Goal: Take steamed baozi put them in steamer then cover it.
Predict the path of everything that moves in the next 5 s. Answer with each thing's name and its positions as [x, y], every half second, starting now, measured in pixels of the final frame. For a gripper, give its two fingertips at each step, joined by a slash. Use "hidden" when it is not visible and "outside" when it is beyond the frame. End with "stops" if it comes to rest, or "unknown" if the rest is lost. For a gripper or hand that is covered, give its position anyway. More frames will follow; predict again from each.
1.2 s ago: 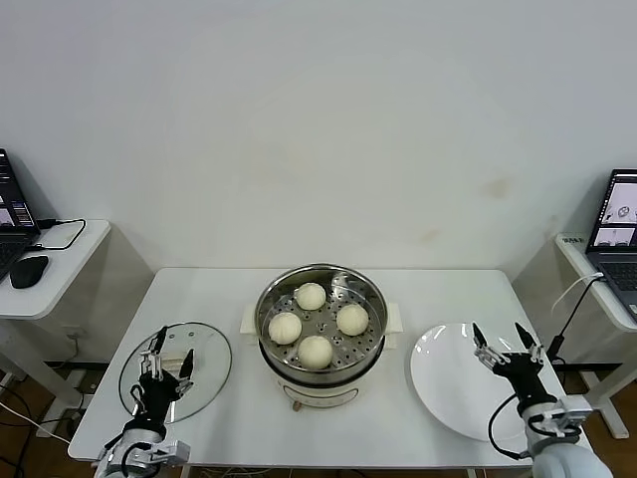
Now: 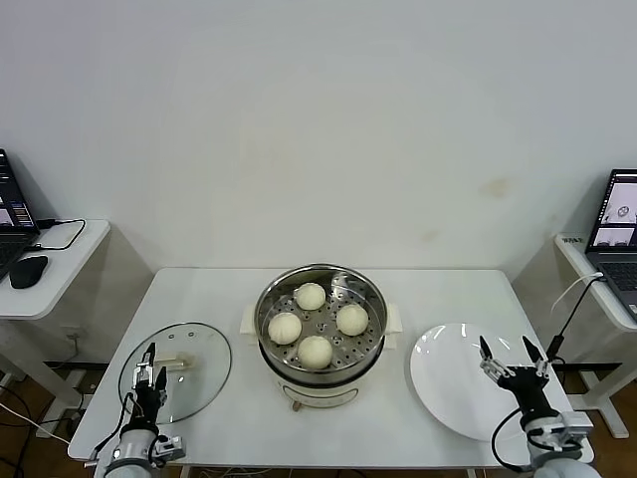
glass lid with cream handle: [175, 372] [175, 372] [175, 372] [171, 371] [165, 369] [153, 361] [153, 335] [203, 316] [253, 308] [292, 310] [323, 312]
robot's left gripper: [157, 346]/[168, 369] [156, 335]/[166, 358] [158, 328]/[168, 351] [158, 332]/[165, 347] [158, 340]/[159, 342] [143, 334]/[145, 336] [127, 306]/[129, 309] [171, 278]/[173, 280] [244, 267]/[245, 270] [305, 267]/[306, 270] [316, 273]/[317, 276]
robot's right gripper: [529, 342]/[488, 339] [531, 345]/[490, 342] [533, 347]/[492, 344] [537, 348]/[495, 346] [538, 347]/[496, 344] [537, 339]/[495, 336] [535, 337]/[493, 334] [526, 342]/[484, 339] [531, 348]/[488, 343] [538, 355]/[495, 349] [540, 355]/[496, 348]

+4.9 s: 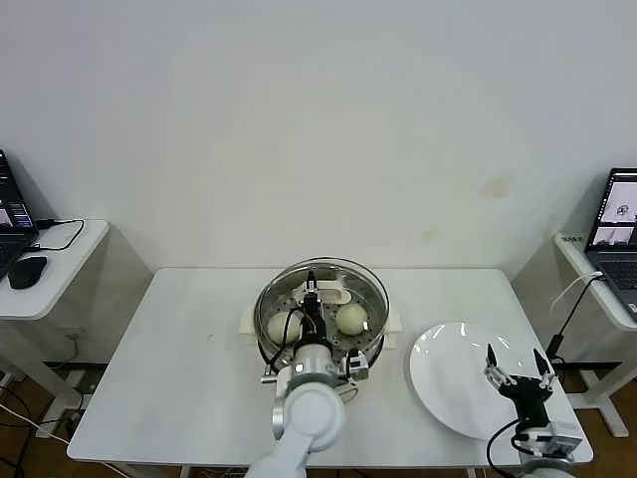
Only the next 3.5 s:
robot's left gripper: [316, 273]/[316, 276] [315, 277]/[315, 280] [313, 282]/[314, 284] [313, 284]/[313, 287] [316, 281]/[319, 299] [307, 274]/[316, 305] [259, 266]/[285, 296] [194, 313]/[237, 332]
robot's right gripper: [540, 355]/[497, 348] [539, 353]/[495, 346] [537, 354]/[494, 347] [537, 353]/[494, 346] [537, 353]/[494, 346] [534, 354]/[491, 348] [519, 356]/[477, 351] [494, 368]/[454, 365]

